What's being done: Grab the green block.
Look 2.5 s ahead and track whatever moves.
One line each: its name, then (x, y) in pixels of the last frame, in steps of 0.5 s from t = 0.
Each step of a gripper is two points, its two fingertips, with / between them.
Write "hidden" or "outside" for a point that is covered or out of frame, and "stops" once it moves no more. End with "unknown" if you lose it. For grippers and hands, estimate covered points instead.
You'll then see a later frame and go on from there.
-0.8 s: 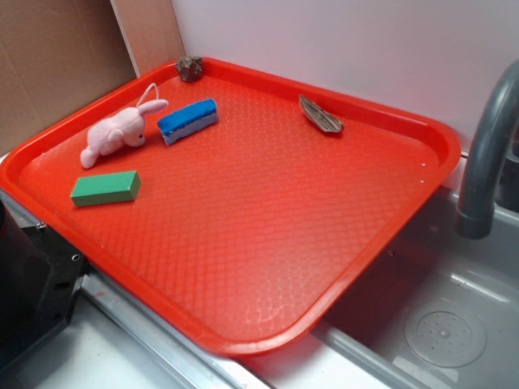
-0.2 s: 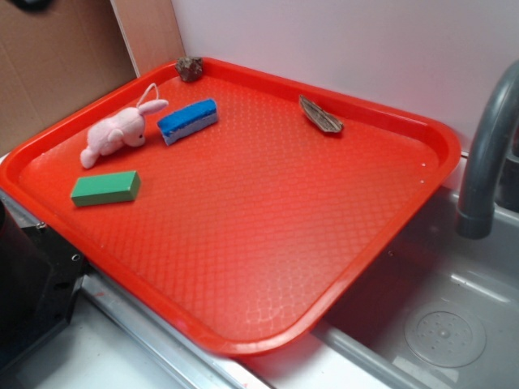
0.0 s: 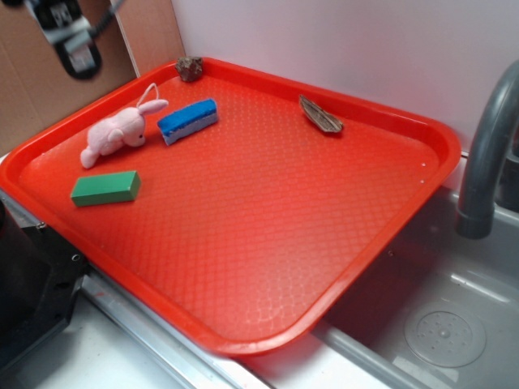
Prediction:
green block: (106, 188) (106, 188) (107, 189) (108, 190) (88, 130) (70, 33)
pink plush bunny: (119, 132) (119, 132) (122, 131) (130, 128) stops
robot's right gripper: (83, 59)/(103, 80) (105, 132)/(114, 161) (112, 169)/(118, 201) (130, 184)/(136, 213) (111, 145)/(124, 168) (90, 39)/(130, 52)

